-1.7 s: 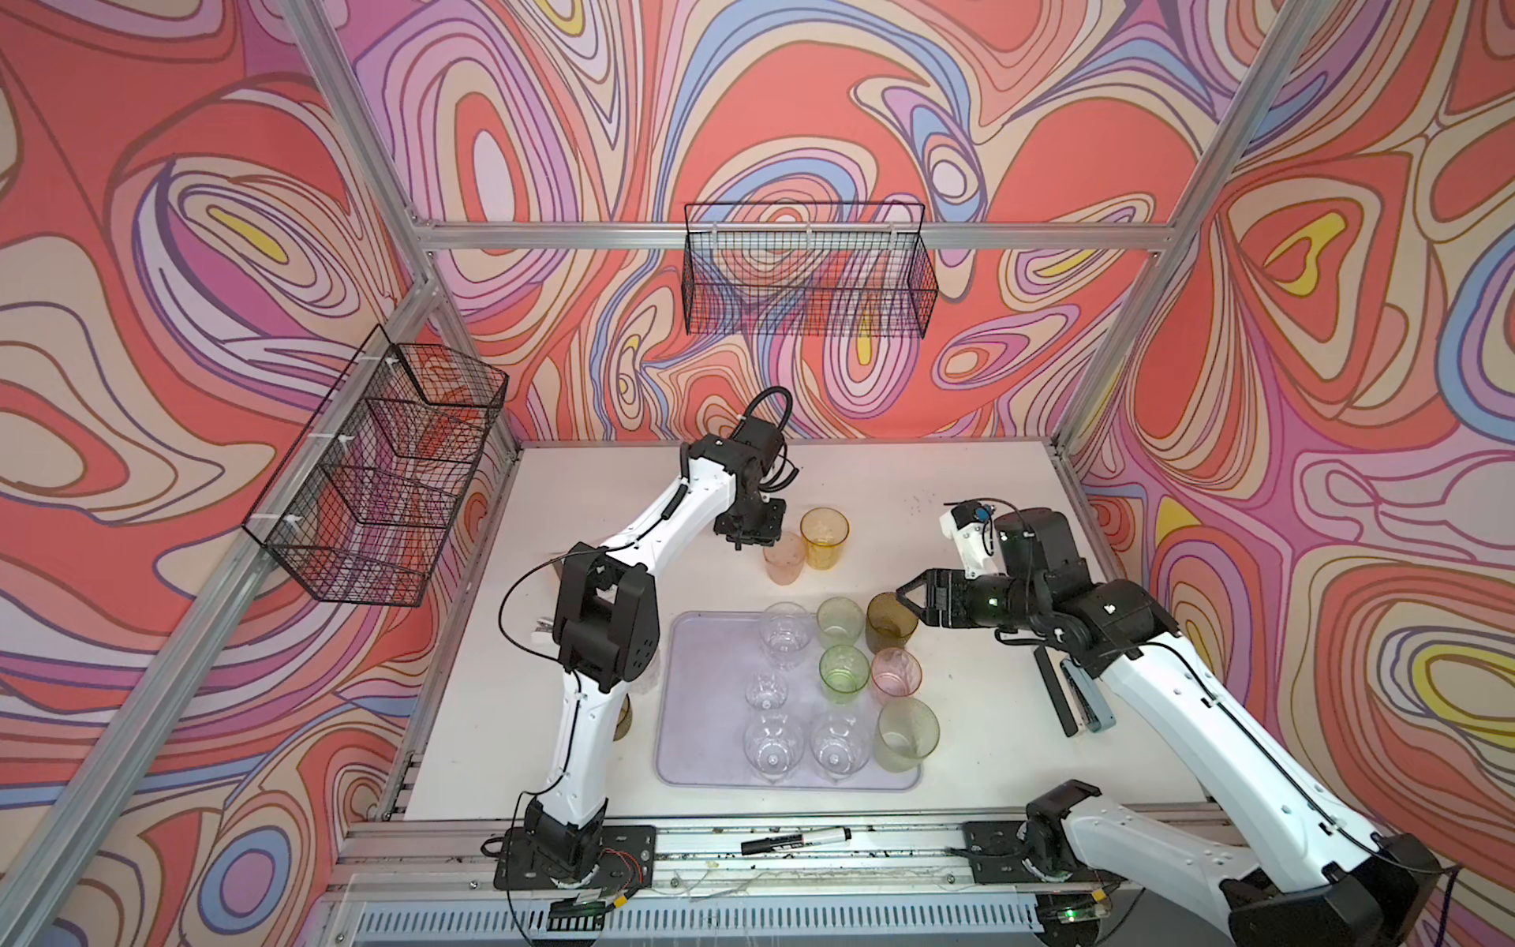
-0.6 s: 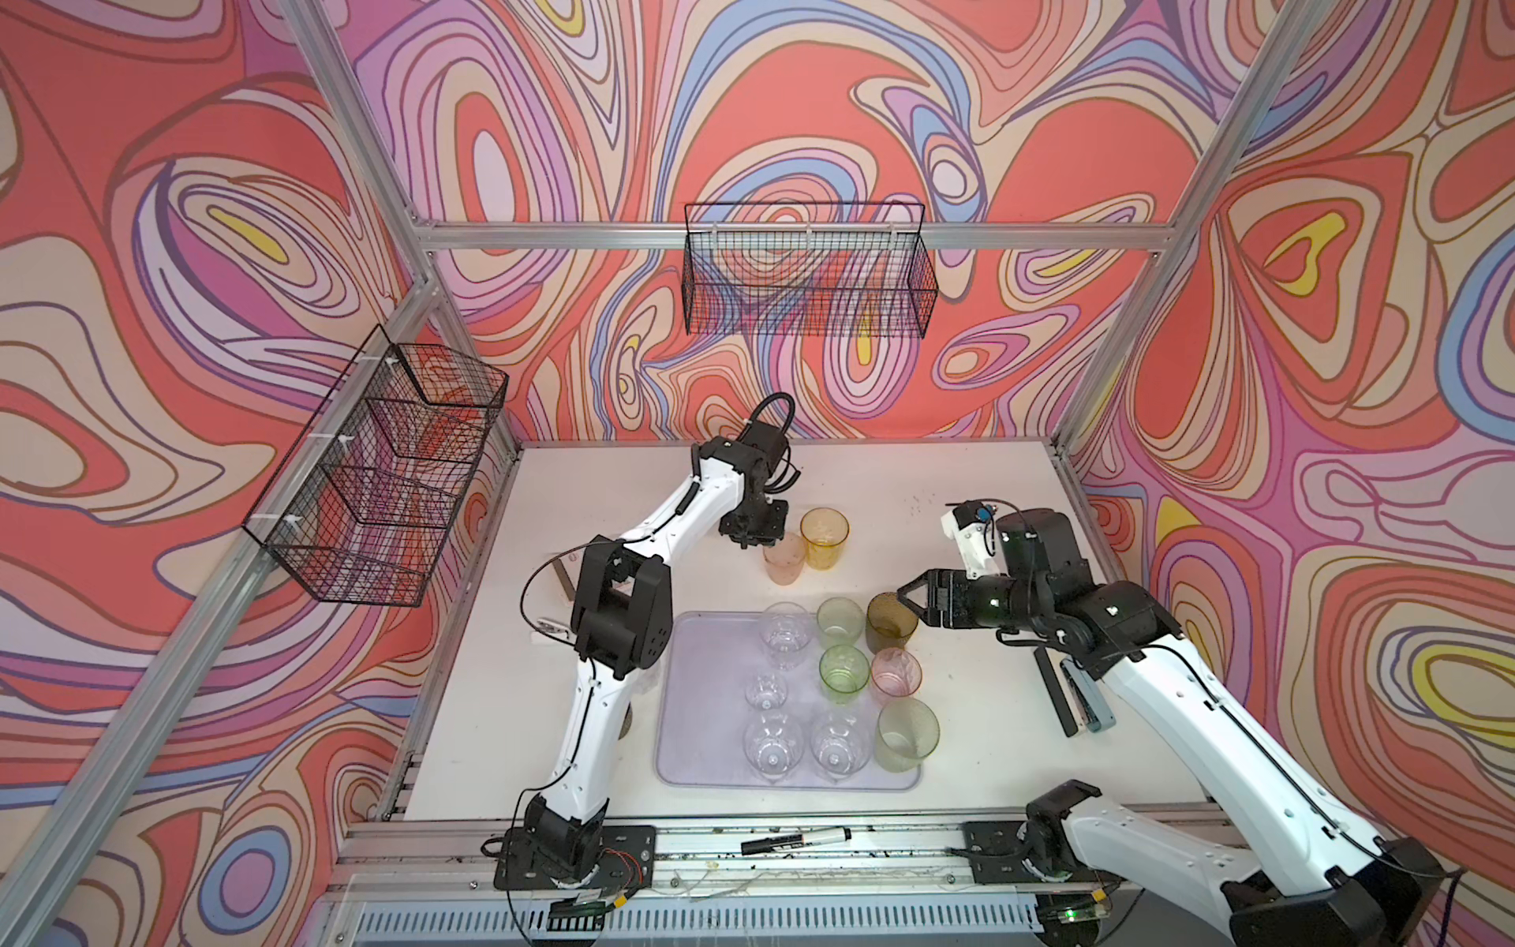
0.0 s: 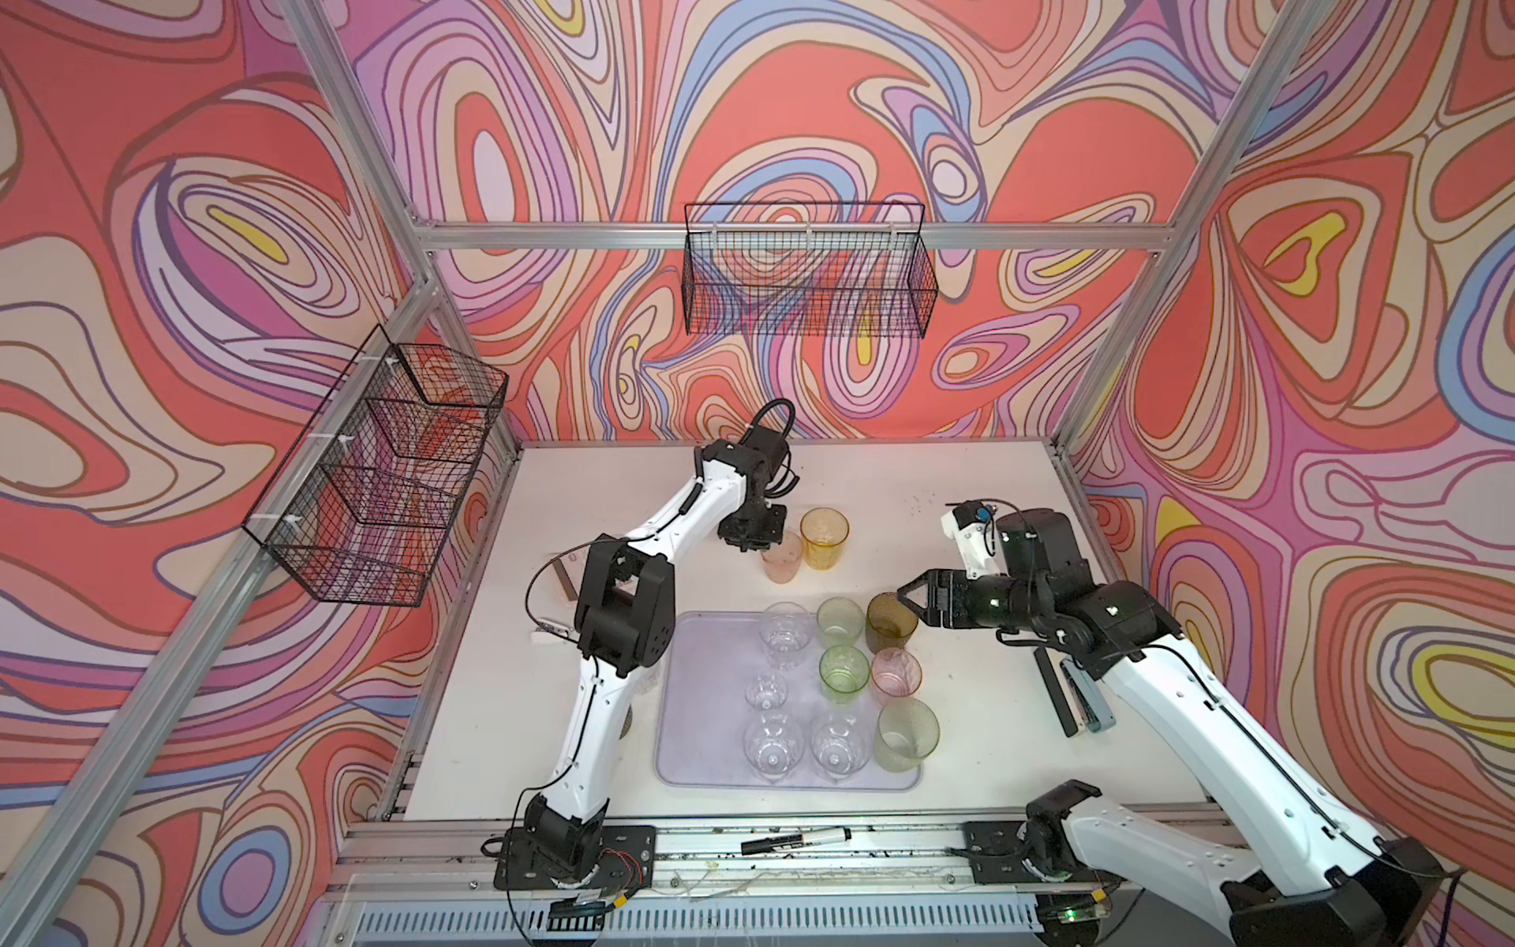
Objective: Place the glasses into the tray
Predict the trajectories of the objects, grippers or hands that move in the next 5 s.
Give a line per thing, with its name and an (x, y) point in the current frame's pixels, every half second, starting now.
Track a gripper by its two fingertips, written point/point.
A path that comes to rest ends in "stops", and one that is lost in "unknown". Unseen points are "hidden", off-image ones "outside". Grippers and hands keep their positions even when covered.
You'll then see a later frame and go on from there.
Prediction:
pink glass: (784, 559) (778, 557) (770, 550) (758, 545) (739, 554) (722, 587) (721, 604) (723, 617) stops
robot's left gripper: (758, 547)/(766, 548) (759, 548)/(761, 549) (752, 541)/(754, 541) (737, 539)/(740, 540) (714, 548)/(717, 548) (698, 582)/(701, 582) (691, 607)/(694, 607) (699, 613)/(702, 613) stops

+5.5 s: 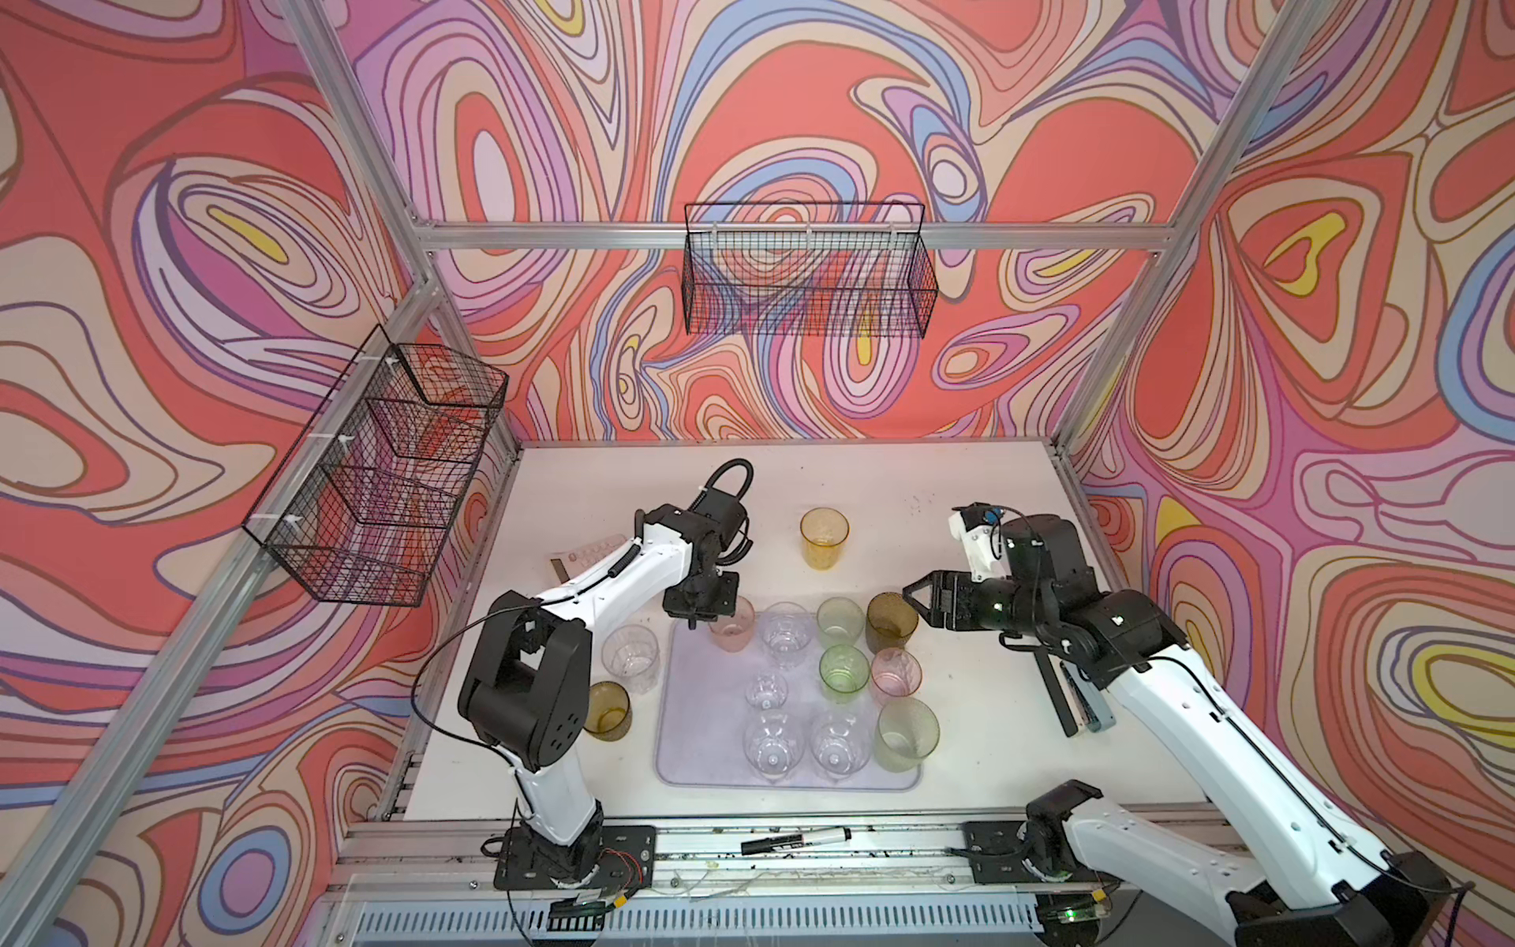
robot's left gripper: (709, 617)/(712, 617) (710, 620)/(712, 620) (707, 620)/(715, 621) (705, 613)/(718, 614) (716, 586)/(731, 587) (735, 568)/(751, 569) (753, 540)/(768, 541) (768, 529)/(783, 531) (780, 525)/(796, 526) (791, 516)/(807, 517) (798, 517)/(814, 518)

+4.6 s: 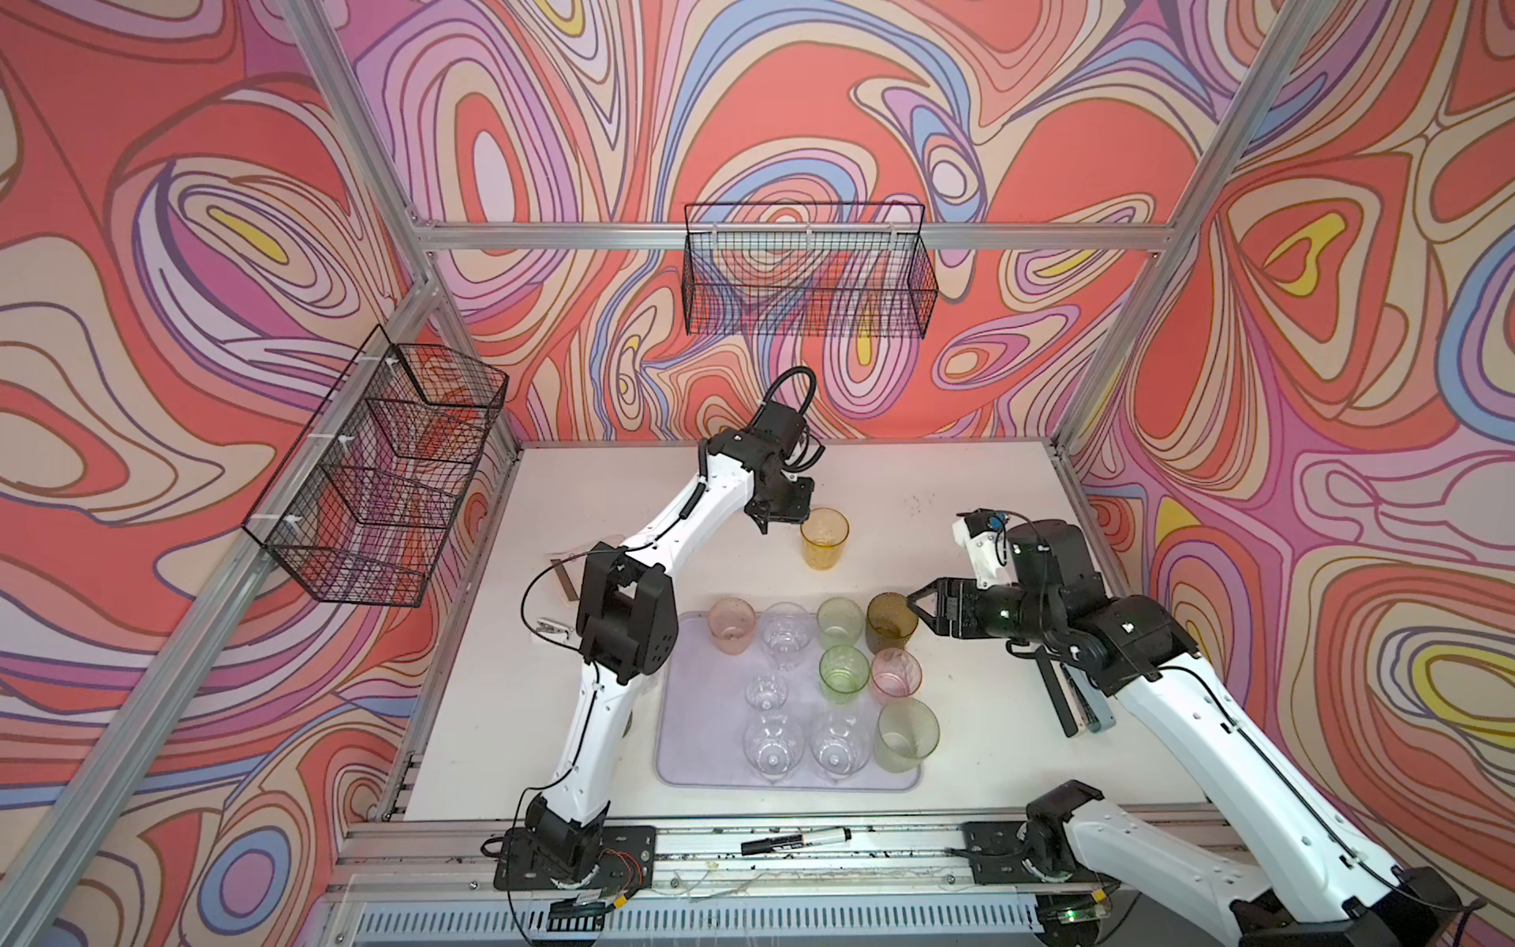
yellow glass: (824, 537) (824, 537) (824, 537) (824, 537) (822, 537) (818, 536) (811, 520) (800, 510) (776, 526) (755, 537) (729, 568)
robot's left gripper: (792, 515)/(809, 517) (798, 518)/(813, 519) (801, 525)/(812, 526) (803, 523)/(811, 524) (802, 527)/(806, 527) (797, 529)/(800, 530) (789, 507)/(792, 507) (775, 502)/(778, 502) (751, 513)/(753, 514) (726, 525)/(729, 525) (700, 554)/(703, 555)

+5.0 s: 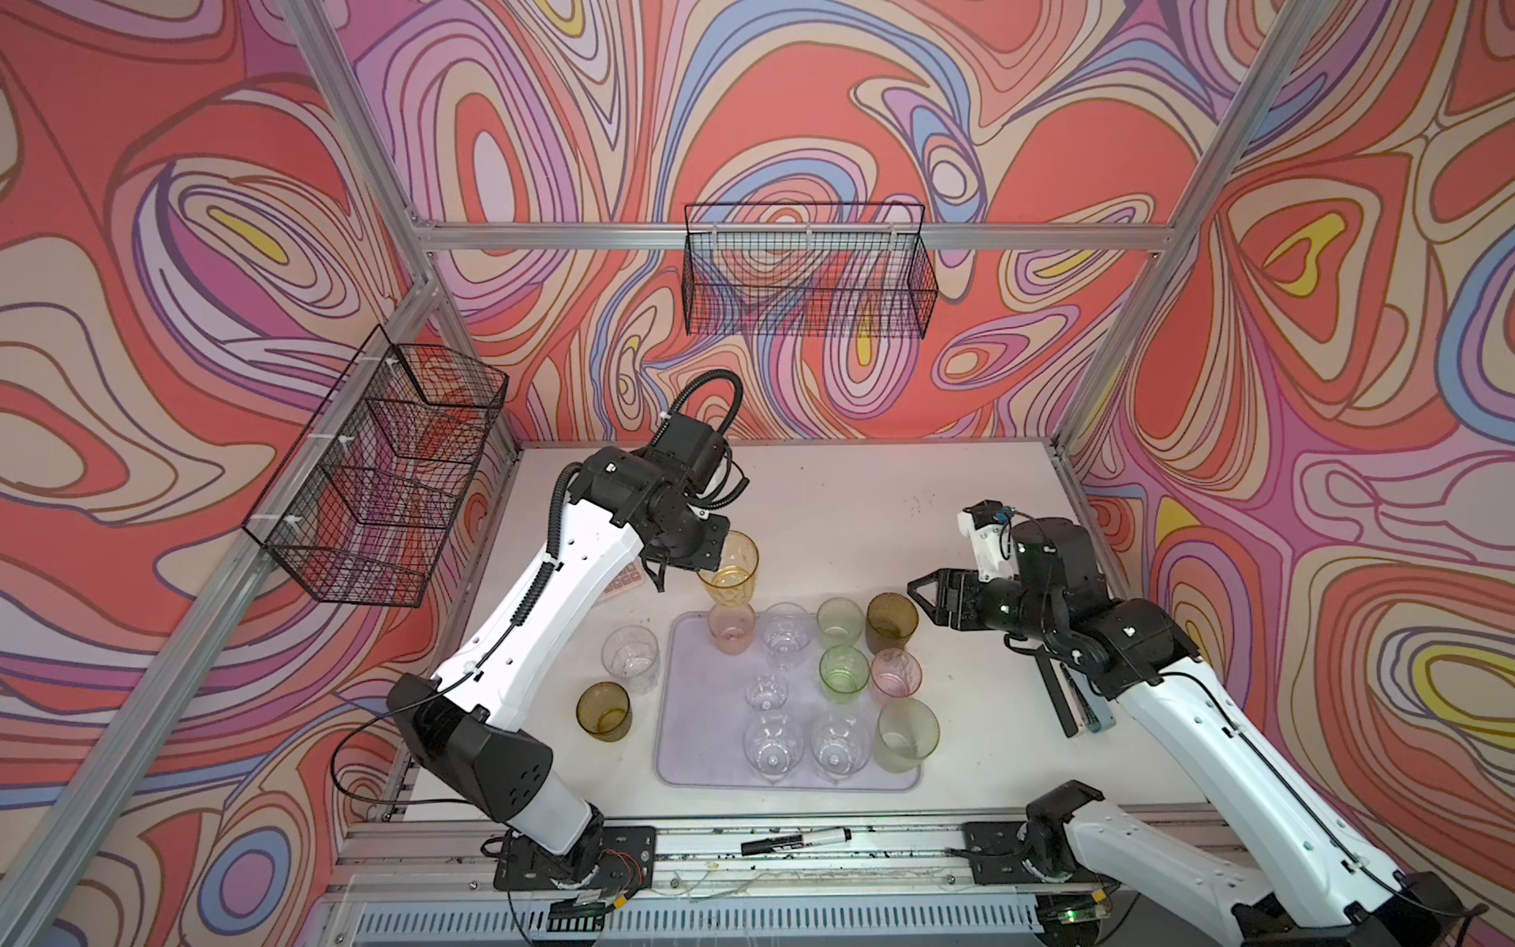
yellow glass: (729, 568) (709, 602) (696, 644) (704, 658) (713, 672) stops
robot's left gripper: (700, 554)/(703, 555) (680, 588)/(684, 589) (668, 633)/(671, 633) (676, 654)/(679, 654) (683, 665)/(686, 664) (691, 670)/(694, 670) stops

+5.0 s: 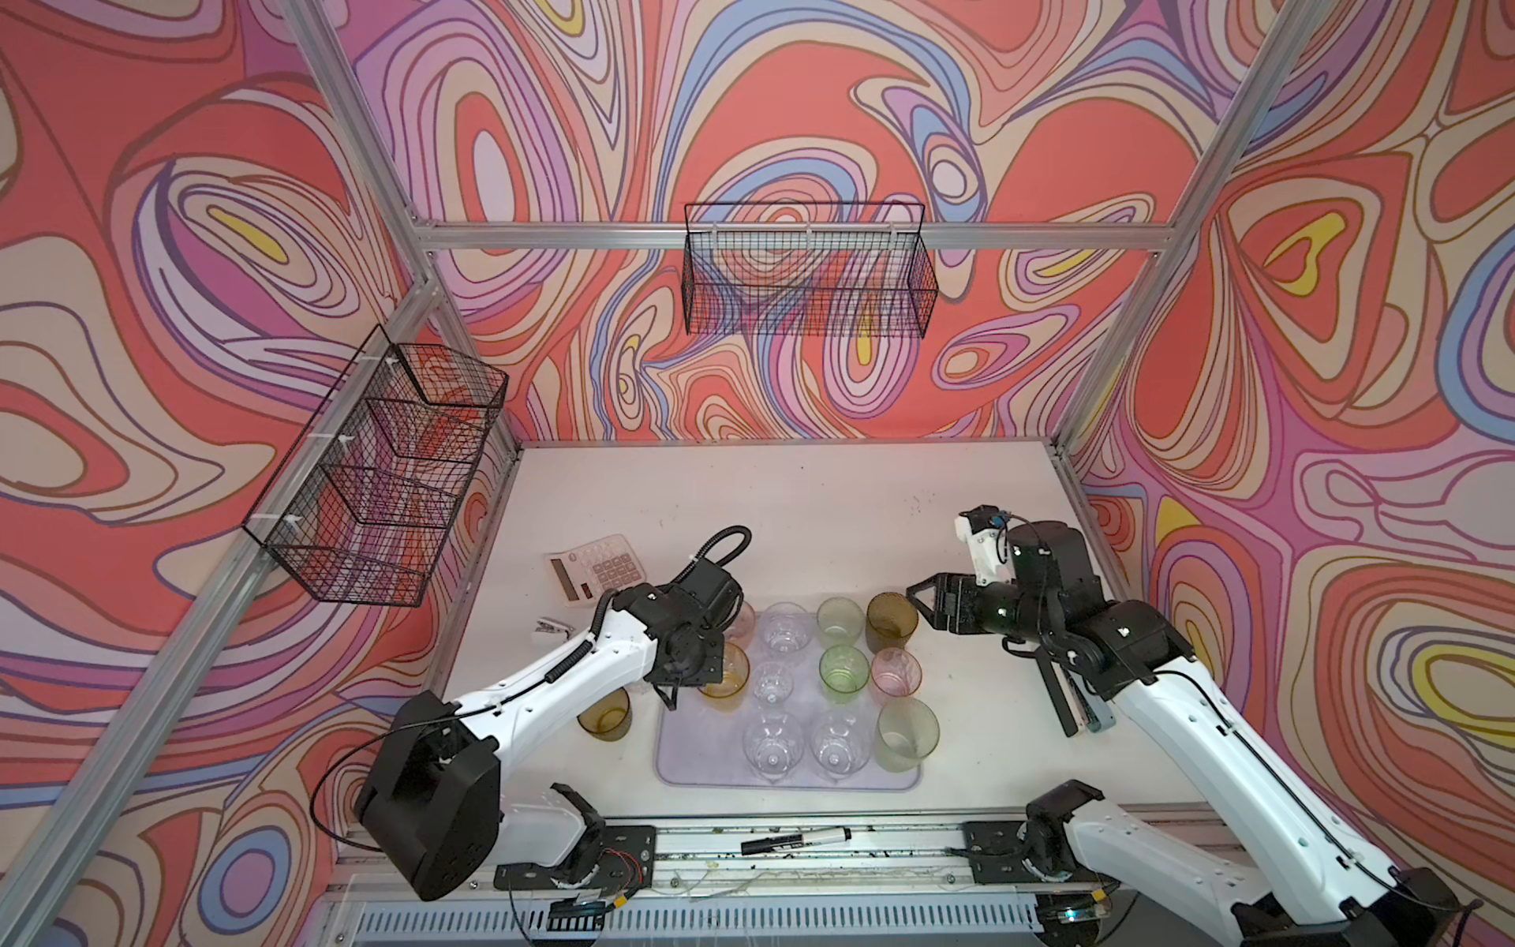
robot's left gripper: (692, 671)/(698, 671) (687, 673)/(701, 673) (683, 656)/(701, 657) (653, 643)/(672, 643) (615, 637)/(634, 634) (591, 639)/(610, 634) (594, 646)/(612, 642) (600, 652)/(616, 649) stops

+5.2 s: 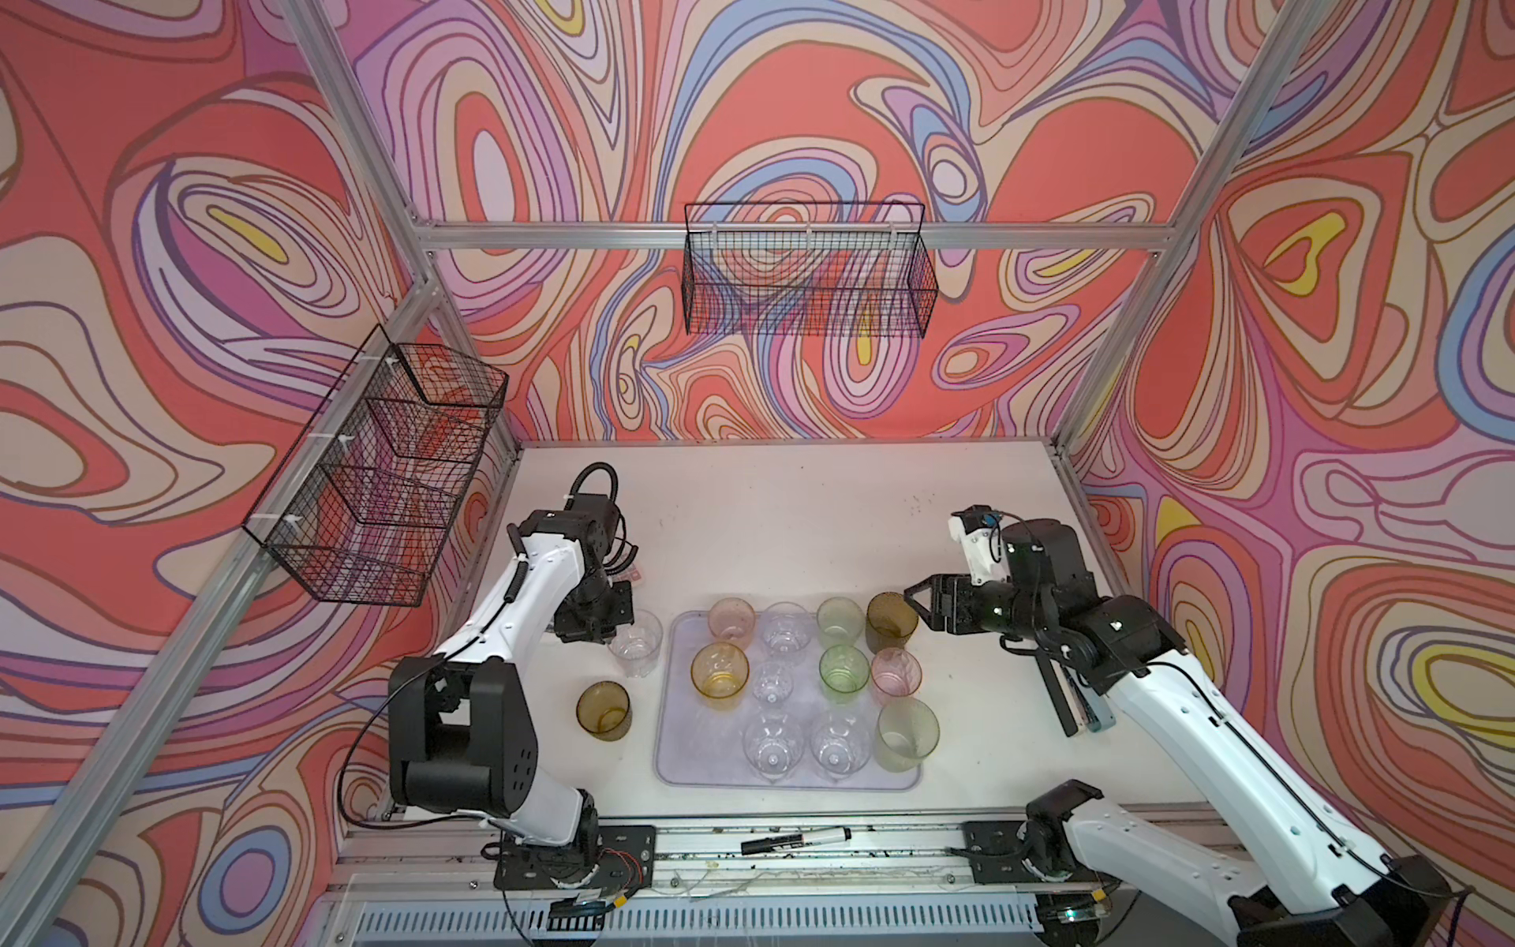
large clear glass: (634, 642) (634, 628) (639, 620) (647, 627) (649, 638) (650, 661) (660, 690) (674, 715) (686, 734) (697, 743) (705, 746)
robot's left gripper: (606, 641)/(609, 640) (605, 627)/(608, 626) (606, 621)/(609, 621) (620, 625)/(622, 625) (619, 639)/(622, 638) (622, 663)/(624, 663) (626, 693)/(629, 693) (643, 719)/(645, 719) (655, 732)/(658, 731) (667, 741)/(670, 741) (674, 743)/(677, 743)

